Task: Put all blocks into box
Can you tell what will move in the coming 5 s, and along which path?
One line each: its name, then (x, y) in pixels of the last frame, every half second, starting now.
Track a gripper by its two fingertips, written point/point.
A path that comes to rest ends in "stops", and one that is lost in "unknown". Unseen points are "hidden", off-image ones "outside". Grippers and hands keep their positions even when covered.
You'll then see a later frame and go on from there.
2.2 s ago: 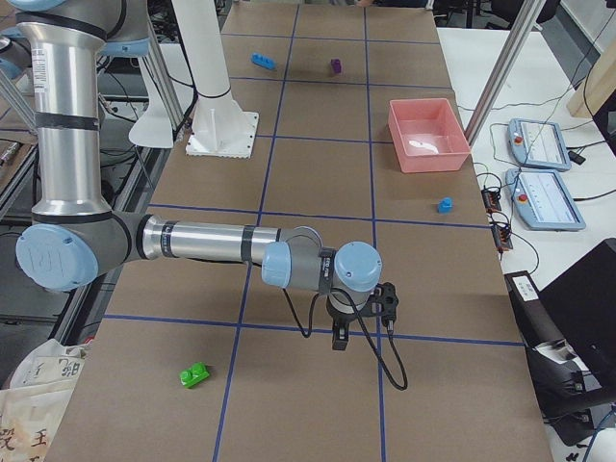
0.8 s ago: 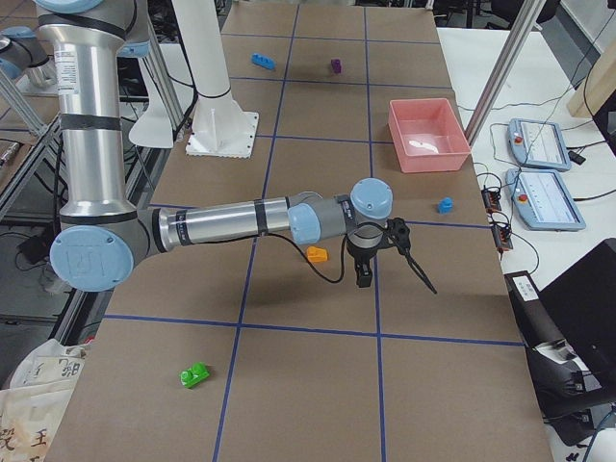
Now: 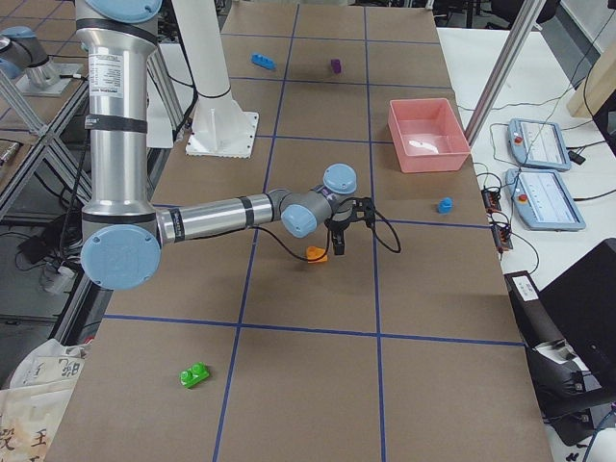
orange block: (317, 254) (317, 254) (319, 251) (326, 244) (339, 221) (363, 177) (385, 147) (406, 124) (424, 122) (438, 121) (434, 132)
robot's left gripper: outside outside outside outside (365, 2)/(363, 9) (358, 18)/(352, 26) (353, 28)/(342, 35) (349, 36)/(337, 43) (344, 45)/(331, 52) (342, 48)/(330, 55) (342, 52)/(329, 59)
robot's right gripper: (335, 228)/(338, 253) (316, 237)/(319, 261) (310, 244)/(312, 262) (319, 245)/(319, 255) (333, 219)/(333, 229) (361, 174)/(361, 183) (380, 137)/(379, 145) (403, 117)/(402, 124) (426, 112)/(426, 119) (434, 117)/(435, 123) (431, 121)/(432, 128)

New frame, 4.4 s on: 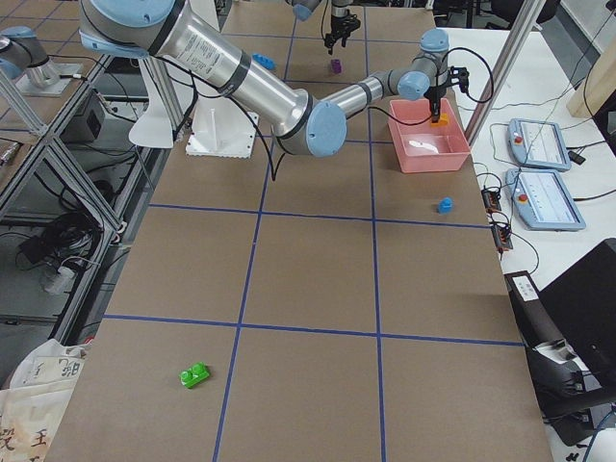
orange block: (439, 119) (434, 131) (430, 142) (427, 148) (427, 148) (427, 148) (427, 148) hidden hidden hidden hidden
purple block: (336, 65) (336, 65) (336, 65) (335, 65) (334, 65) (335, 63) (348, 57) (371, 49) (396, 59) (416, 66) (427, 72)
robot's left gripper: (342, 48)/(330, 55) (342, 51)/(330, 58) (341, 58)/(329, 65) (342, 62)/(330, 69) (338, 66)/(333, 68) (336, 64)/(332, 67) (350, 59)/(347, 62) (376, 50)/(374, 53) (407, 62)/(407, 66) (418, 66)/(418, 70) (430, 73)/(430, 77)
robot's right gripper: (434, 115)/(434, 122) (431, 121)/(432, 127) (432, 109)/(435, 126) (433, 99)/(436, 118) (444, 113)/(449, 132) (454, 143)/(464, 162) (445, 162)/(456, 180) (437, 183)/(448, 200) (441, 192)/(452, 208) (440, 194)/(451, 210) (439, 202)/(446, 214)

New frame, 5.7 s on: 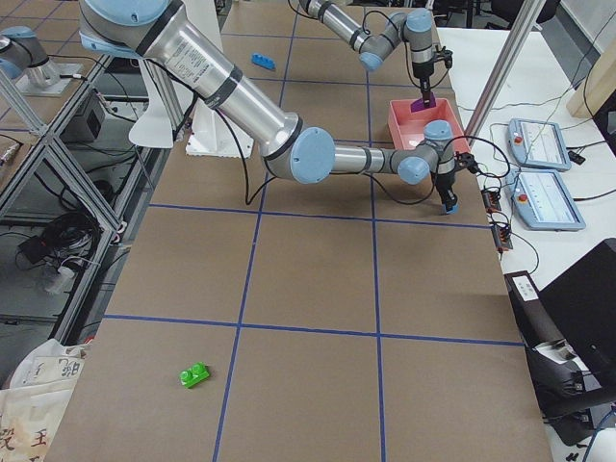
purple block: (423, 103) (419, 115) (415, 127) (410, 139) stops
small blue block: (450, 207) (456, 183) (462, 158) (468, 134) (450, 136) hidden hidden hidden hidden hidden hidden
robot's left gripper: (427, 101)/(427, 106) (420, 111)/(421, 115) (423, 97)/(425, 109) (423, 66)/(424, 77) (400, 43)/(398, 54) (368, 32)/(364, 43) (335, 26)/(331, 36) (309, 36)/(304, 45) (289, 43)/(284, 52) (278, 49)/(272, 59) (272, 56)/(266, 65)
robot's right gripper: (445, 204)/(449, 210) (461, 191)/(465, 198) (473, 154)/(476, 161) (465, 130)/(468, 137) (446, 126)/(449, 132) (438, 116)/(444, 130) (432, 104)/(438, 121) (414, 130)/(417, 148) (382, 172)/(386, 192) (356, 195)/(359, 215) (344, 209)/(348, 230)

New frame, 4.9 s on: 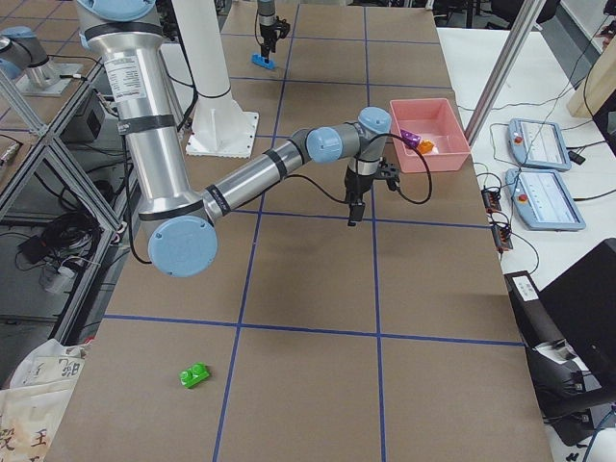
long blue block: (263, 62) (263, 62) (261, 57) (259, 53) (280, 50) (312, 50) (344, 50) (376, 55) (393, 64) (406, 74) (418, 83)
robot's left gripper: (273, 54)/(267, 64) (269, 58)/(263, 66) (265, 62)/(262, 65) (262, 53)/(260, 56) (273, 53)/(271, 55) (312, 55)/(311, 56) (347, 51)/(347, 52) (378, 56)/(380, 57) (395, 65)/(397, 66) (400, 68)/(402, 69) (419, 83)/(421, 84)
robot's right gripper: (347, 205)/(351, 225) (337, 214)/(341, 235) (330, 222)/(335, 244) (313, 247)/(321, 272) (296, 275)/(304, 301) (268, 300)/(277, 328) (231, 327)/(239, 359) (203, 344)/(211, 377) (194, 363)/(203, 395) (193, 357)/(202, 390) (195, 357)/(203, 386)

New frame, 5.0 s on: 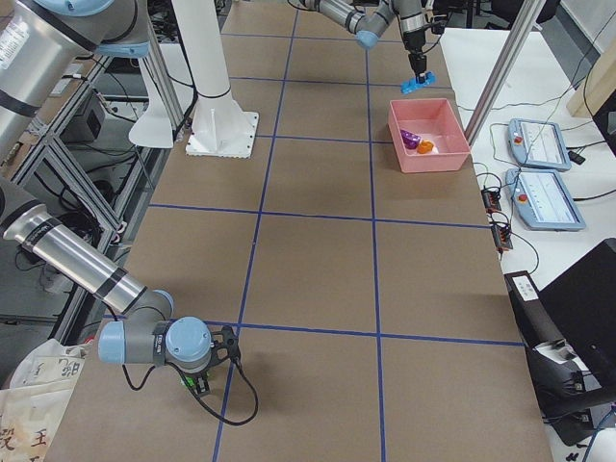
long blue block: (418, 83) (420, 106) (422, 128) (424, 140) (426, 142) stops
green block: (194, 375) (197, 370) (199, 365) (220, 343) (260, 302) (302, 256) (351, 196) (398, 139) (408, 133) (418, 127) (423, 127)
robot's left gripper: (419, 82)/(421, 84) (422, 106)/(425, 109) (422, 109)/(427, 112) (421, 104)/(429, 109) (410, 97)/(417, 102) (403, 81)/(410, 85) (399, 51)/(404, 59) (396, 32)/(396, 42) (390, 24)/(387, 36) (387, 22)/(382, 35) (384, 23)/(379, 35)
robot's right gripper: (195, 357)/(203, 387) (199, 359)/(206, 383) (203, 361)/(207, 373) (216, 329)/(220, 340) (247, 286)/(250, 298) (316, 252)/(320, 263) (376, 191)/(380, 201) (406, 128)/(409, 136) (428, 106)/(430, 113) (431, 115)/(433, 121) (428, 119)/(431, 125)

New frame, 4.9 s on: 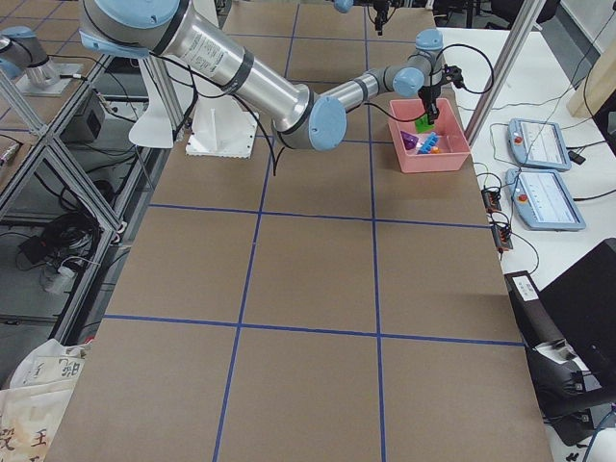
green block: (424, 123) (420, 134) (415, 146) (413, 151) stops
robot's left gripper: (384, 23)/(379, 35) (384, 22)/(379, 34) (386, 10)/(381, 23) outside/(377, 7) outside outside outside outside stops
robot's right gripper: (428, 118)/(431, 124) (431, 115)/(435, 125) (436, 104)/(443, 122) (423, 154)/(435, 174) (398, 223)/(407, 250) (381, 266)/(388, 295) (368, 281)/(370, 313) (350, 284)/(351, 317) (338, 290)/(338, 325) (331, 296)/(331, 331) (331, 296)/(330, 332)

